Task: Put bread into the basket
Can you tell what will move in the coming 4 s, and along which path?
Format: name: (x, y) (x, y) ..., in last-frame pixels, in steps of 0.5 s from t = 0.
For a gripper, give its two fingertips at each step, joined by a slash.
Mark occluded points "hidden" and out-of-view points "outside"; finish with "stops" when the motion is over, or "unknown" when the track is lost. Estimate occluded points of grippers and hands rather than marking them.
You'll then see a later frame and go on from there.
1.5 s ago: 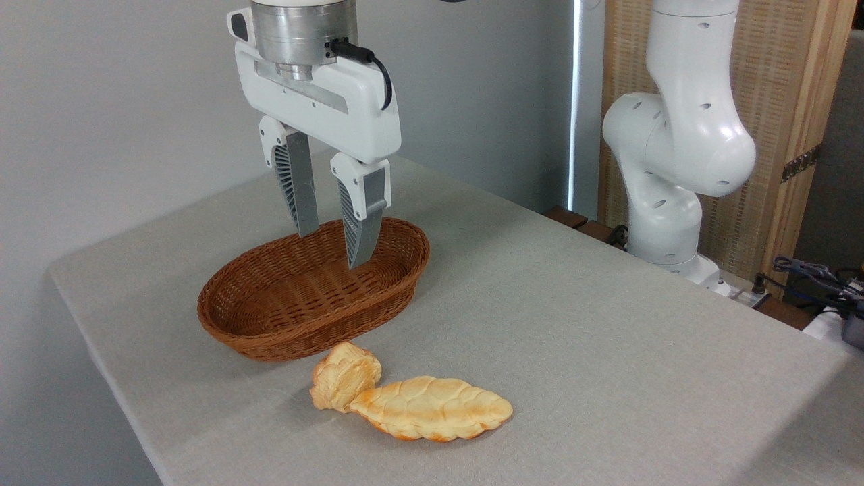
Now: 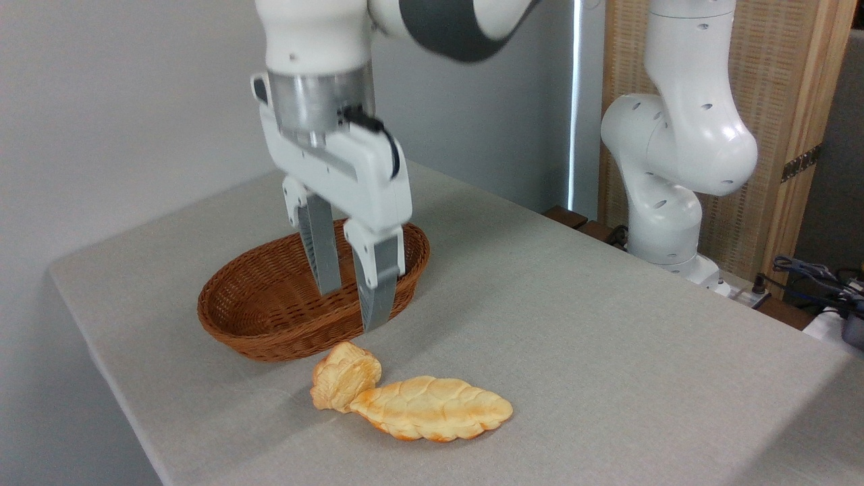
small round bread roll: (346, 377) (346, 377) (346, 377) (346, 377) (347, 379) (315, 337) (273, 239) (340, 261) (339, 269)
white gripper with grey fingers: (327, 293)/(369, 332) (319, 324)/(362, 366) (325, 350)/(369, 389) (329, 358)/(362, 392) (333, 362)/(354, 386) (302, 317)/(321, 339) (261, 220)/(277, 240) (265, 225)/(286, 246) (293, 281)/(347, 312)

